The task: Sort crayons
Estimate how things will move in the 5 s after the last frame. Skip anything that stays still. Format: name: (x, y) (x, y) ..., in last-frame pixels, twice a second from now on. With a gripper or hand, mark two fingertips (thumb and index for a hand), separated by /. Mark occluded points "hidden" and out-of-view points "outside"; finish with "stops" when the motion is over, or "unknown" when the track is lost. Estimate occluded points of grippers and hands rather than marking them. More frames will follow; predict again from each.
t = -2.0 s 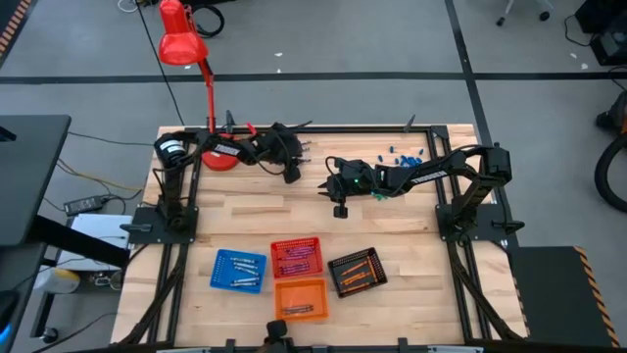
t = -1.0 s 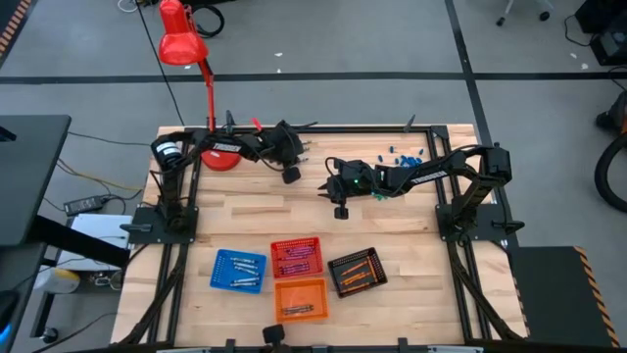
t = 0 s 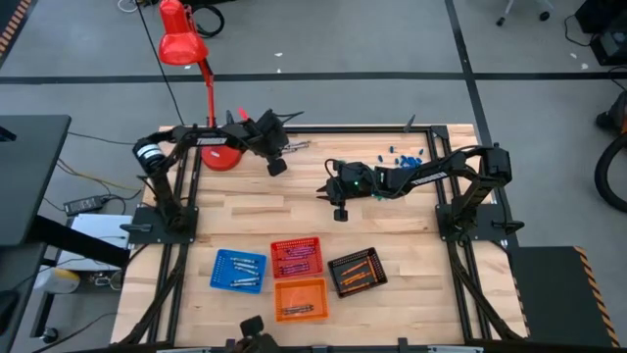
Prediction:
grey-wrapped crayon: (285, 151) (285, 151) (285, 152) (280, 154) hidden hidden hidden hidden (249, 261) stops
robot's left gripper: (281, 153)/(282, 154) (279, 148)/(283, 155) (279, 155)/(280, 157) (275, 156)/(276, 157) (275, 165)/(275, 167) (253, 217)/(253, 218) (245, 245)/(245, 246) (241, 252)/(241, 253) (240, 250)/(240, 255) (249, 227)/(248, 234) (285, 175)/(286, 182)

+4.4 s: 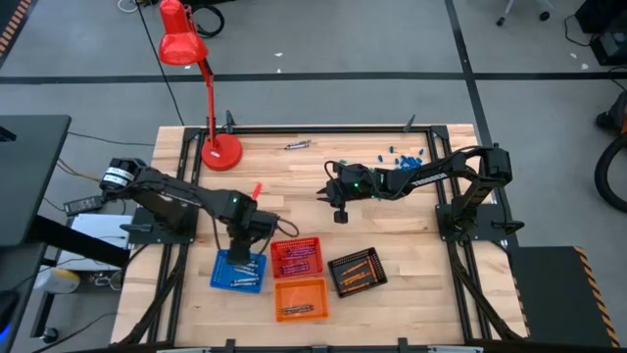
grey-wrapped crayon: (296, 147) (296, 147) (296, 147) (296, 147) (296, 147) (296, 147) (296, 147) (294, 151) (289, 161) (285, 169) hidden
robot's left gripper: (244, 240)/(243, 247) (283, 184)/(284, 191) (292, 151)/(293, 158) (291, 144)/(292, 150) (290, 142)/(292, 149) (289, 144)/(291, 151) (290, 148)/(292, 155) (287, 155)/(288, 156) (285, 160)/(285, 161) (268, 189)/(268, 189) (246, 236)/(245, 237)

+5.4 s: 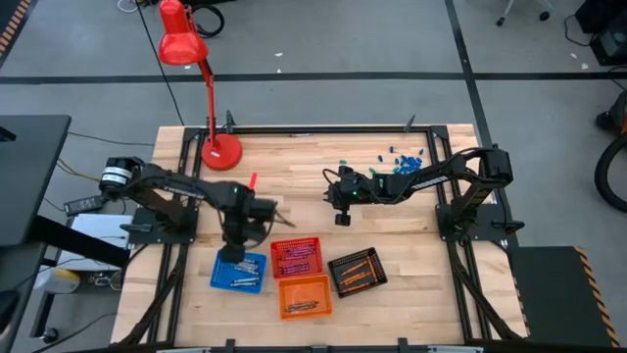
grey-wrapped crayon: (301, 135) (301, 135) (301, 135) (301, 135) (301, 135) (301, 135) (301, 135) (301, 136) (301, 141) (301, 146) (300, 149)
human hand: outside outside outside outside (254, 347)/(249, 336) (252, 343)/(253, 328) (253, 336)/(258, 318) (253, 336)/(258, 318) (255, 342)/(260, 326) (258, 347)/(262, 334) (259, 345)/(264, 331)
robot's left gripper: (237, 261)/(236, 262) (230, 262)/(230, 269) (257, 246)/(255, 253) (291, 178)/(291, 186) (287, 146)/(289, 153) (292, 137)/(294, 144) (294, 134)/(297, 141) (293, 132)/(296, 138) (294, 141)/(296, 148) (294, 152)/(294, 158) (301, 146)/(301, 153)

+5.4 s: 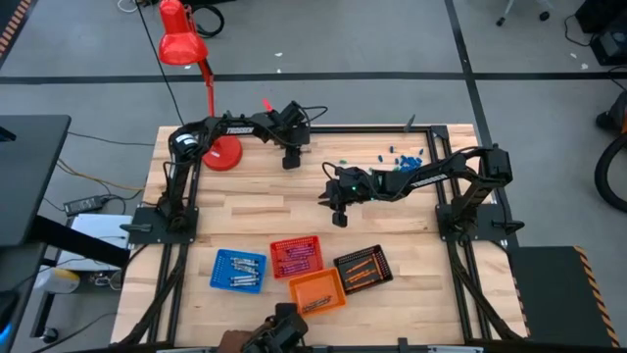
grey-wrapped crayon: (299, 151) (297, 152) (294, 153) hidden hidden (247, 273) (246, 275) stops
robot's left gripper: (300, 147)/(300, 154) (298, 151)/(298, 152) (293, 150)/(293, 151) (281, 179)/(281, 180) (252, 237)/(251, 238) (236, 262)/(236, 263) (242, 262)/(242, 270) (264, 223)/(263, 228) (273, 178)/(274, 181) (270, 173)/(270, 173) (261, 170)/(261, 170)
robot's right gripper: (319, 204)/(319, 199) (319, 204)/(319, 199) (318, 203)/(319, 198) (321, 203)/(321, 198) (320, 201)/(321, 197) (318, 197)/(318, 192) (319, 192)/(319, 187) (341, 168)/(342, 164) (364, 156)/(365, 152) (377, 151)/(379, 147) (384, 158)/(386, 155)

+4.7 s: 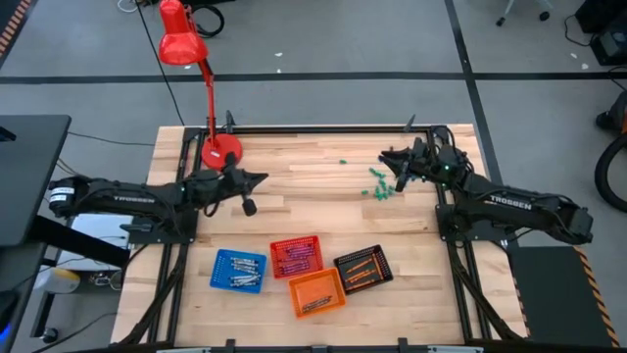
robot's left gripper: (268, 175)/(268, 175) (256, 167)/(256, 167) (255, 165)/(255, 165) (255, 168)/(256, 168) (246, 168)/(246, 168) (239, 169)/(239, 170) stops
robot's right gripper: (379, 156)/(381, 152) (387, 161)/(389, 158) (387, 161)/(389, 158) (386, 165)/(387, 163) (395, 163)/(396, 161) (402, 157)/(403, 155) (404, 152)/(407, 150) (400, 158)/(402, 155) (394, 167)/(396, 164) stops

